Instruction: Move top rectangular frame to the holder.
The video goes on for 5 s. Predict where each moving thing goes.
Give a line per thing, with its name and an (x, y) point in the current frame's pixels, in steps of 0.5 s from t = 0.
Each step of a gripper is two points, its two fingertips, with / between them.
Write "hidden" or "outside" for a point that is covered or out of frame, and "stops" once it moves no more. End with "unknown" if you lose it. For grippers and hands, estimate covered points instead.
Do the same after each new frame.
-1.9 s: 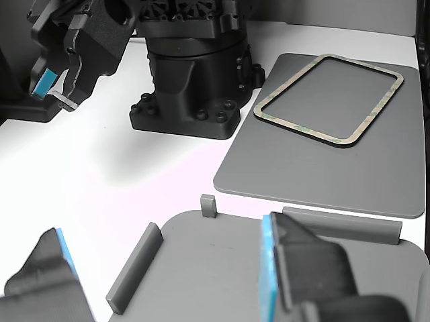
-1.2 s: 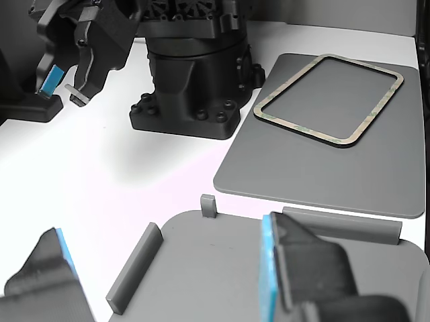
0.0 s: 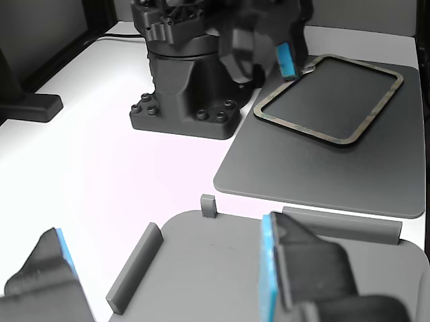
rectangular frame with adhesive backing: (333, 97) (333, 97) (333, 97) (333, 97) (333, 97) (333, 97) (334, 96) (340, 93) (346, 91) (361, 92) (390, 97)
left gripper: (290, 78)/(307, 72) (308, 96)/(313, 97) (326, 114)/(319, 123) (344, 131)/(325, 148) (342, 124)/(323, 139) (338, 121)/(319, 134) (327, 129)/(312, 139) (329, 127)/(317, 136) (330, 126)/(322, 133) (341, 122)/(334, 128) (366, 112)/(357, 118)

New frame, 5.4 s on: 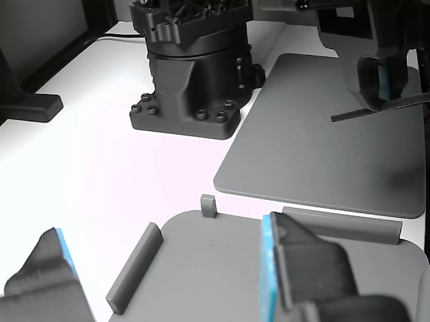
rectangular frame with adhesive backing: (413, 102) (368, 137) (322, 171) (300, 216) (281, 253) (280, 257) (278, 262) (277, 266) (276, 270) (276, 272) (276, 274)
left gripper: (386, 105)/(376, 110) (273, 124)/(277, 127) (160, 143)/(179, 144) (136, 195)/(149, 200) (116, 238)/(126, 245) (118, 243)/(128, 250) (119, 248)/(130, 255) (119, 254)/(131, 260) (119, 259)/(131, 265) (119, 263)/(131, 269) (120, 265)/(133, 271)

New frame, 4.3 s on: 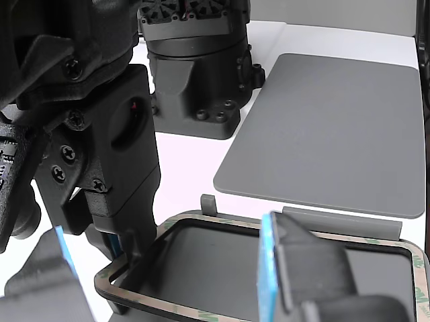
rectangular frame with adhesive backing: (276, 272) (276, 273) (276, 275) (276, 277) (277, 282) (277, 287) (277, 291) stops
left gripper: (119, 262)/(131, 268) (120, 264)/(132, 270) (121, 266)/(133, 271) (122, 268)/(134, 273) (114, 266)/(138, 274) (106, 264)/(141, 274) (92, 248)/(134, 260) (54, 174)/(87, 190) (15, 101)/(40, 121) (16, 83)/(42, 100) (38, 100)/(69, 110)

